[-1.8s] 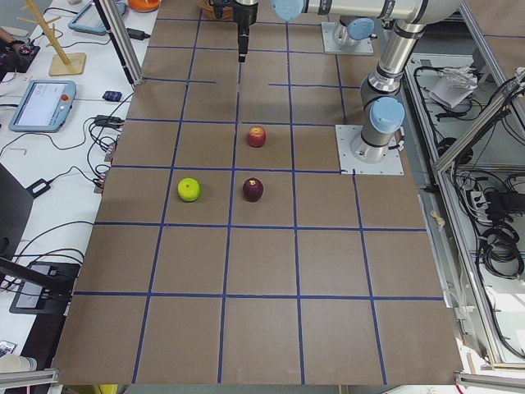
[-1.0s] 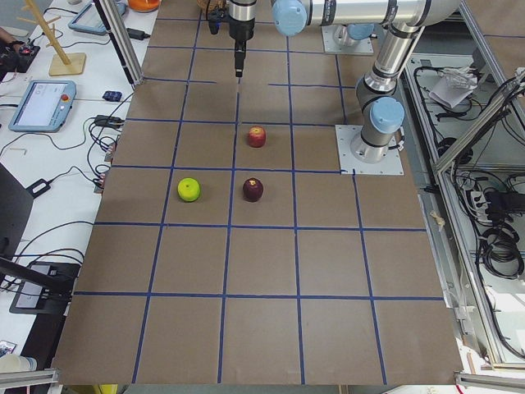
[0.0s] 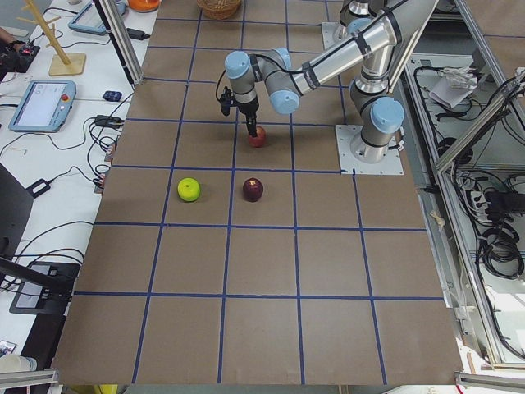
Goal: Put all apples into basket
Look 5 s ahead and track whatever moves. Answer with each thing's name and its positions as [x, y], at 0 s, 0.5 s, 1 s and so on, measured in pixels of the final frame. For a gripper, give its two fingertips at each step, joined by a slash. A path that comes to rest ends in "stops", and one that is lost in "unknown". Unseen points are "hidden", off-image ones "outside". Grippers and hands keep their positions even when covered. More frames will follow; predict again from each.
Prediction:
red-yellow apple: [257, 136] [257, 136] [256, 134] [250, 113] [244, 88] [240, 79] [239, 79] [238, 80] hidden hidden [238, 80]
robot's left gripper: [255, 137]/[254, 119] [257, 143]/[256, 126] [258, 143]/[258, 129] [246, 123]/[243, 110] [247, 89]/[242, 77] [245, 84]/[240, 73] [235, 78]/[227, 63] [229, 94]/[227, 77] [231, 142]/[233, 124] [239, 184]/[243, 164] [250, 193]/[254, 174]
robot's right gripper: outside outside outside outside outside outside outside outside [234, 45]/[235, 34] [232, 70]/[234, 59] [234, 84]/[235, 73]

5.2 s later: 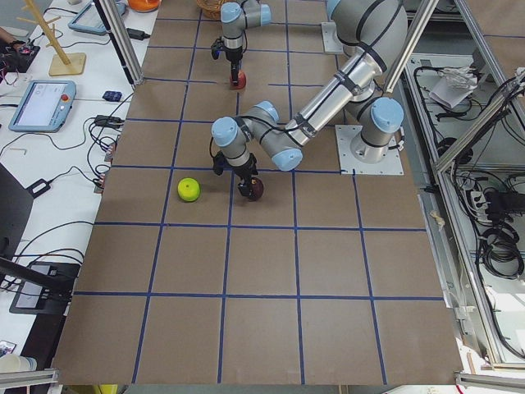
dark red apple: [253, 190] [246, 165] [239, 141] [235, 115] [237, 83] [239, 75] stops
robot's left gripper: [252, 195]/[256, 175] [253, 195]/[256, 179] [244, 168]/[245, 153] [235, 119]/[232, 106] [237, 81]/[234, 69] [241, 81]/[239, 70] [240, 79]/[237, 64] [227, 84]/[222, 67] [211, 129]/[211, 111] [193, 175]/[196, 155] [185, 195]/[189, 175]
robot's right gripper: [236, 86]/[237, 75] [234, 79]/[235, 70] [216, 21]/[217, 13] outside outside outside outside [218, 0]/outside [222, 38]/[225, 28] [235, 65]/[239, 55] [235, 78]/[239, 67]

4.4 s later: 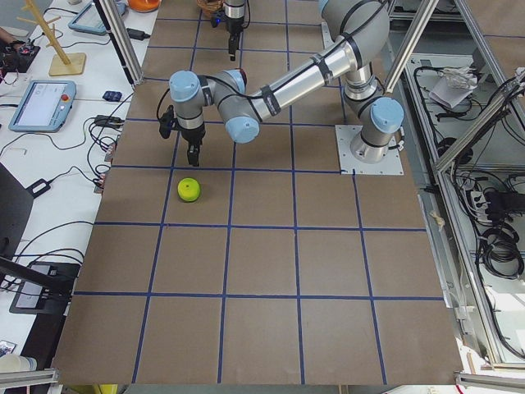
green apple: [189, 190] [189, 190] [189, 190] [193, 178] [208, 136] [223, 94] [233, 75] [239, 75] stops
robot's left gripper: [197, 165]/[200, 145] [186, 191]/[190, 171] [186, 201]/[189, 181] [187, 195]/[190, 177] [203, 157]/[205, 140] [223, 105]/[221, 90] [237, 77]/[235, 64] [240, 81]/[239, 67] [237, 71]/[236, 55] [255, 58]/[254, 41] [263, 58]/[262, 42]
robot's right gripper: [233, 61]/[236, 50] [235, 76]/[239, 65] [237, 83]/[241, 73] [233, 80]/[237, 72] [222, 31]/[224, 23] outside outside outside outside [224, 31]/[227, 22] [234, 69]/[237, 59]

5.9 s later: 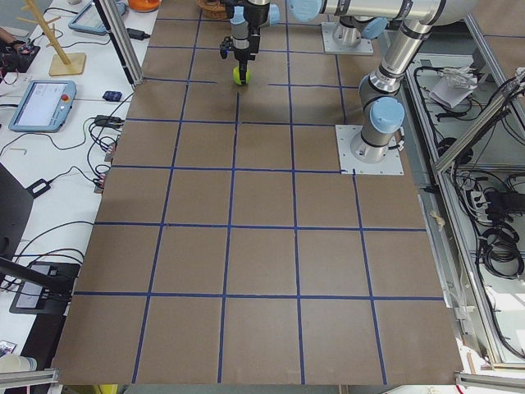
green apple: [241, 76] hidden hidden hidden [219, 1] stops
robot's right gripper: [243, 84]/[244, 72] [223, 44]/[225, 35] outside outside outside outside outside stops

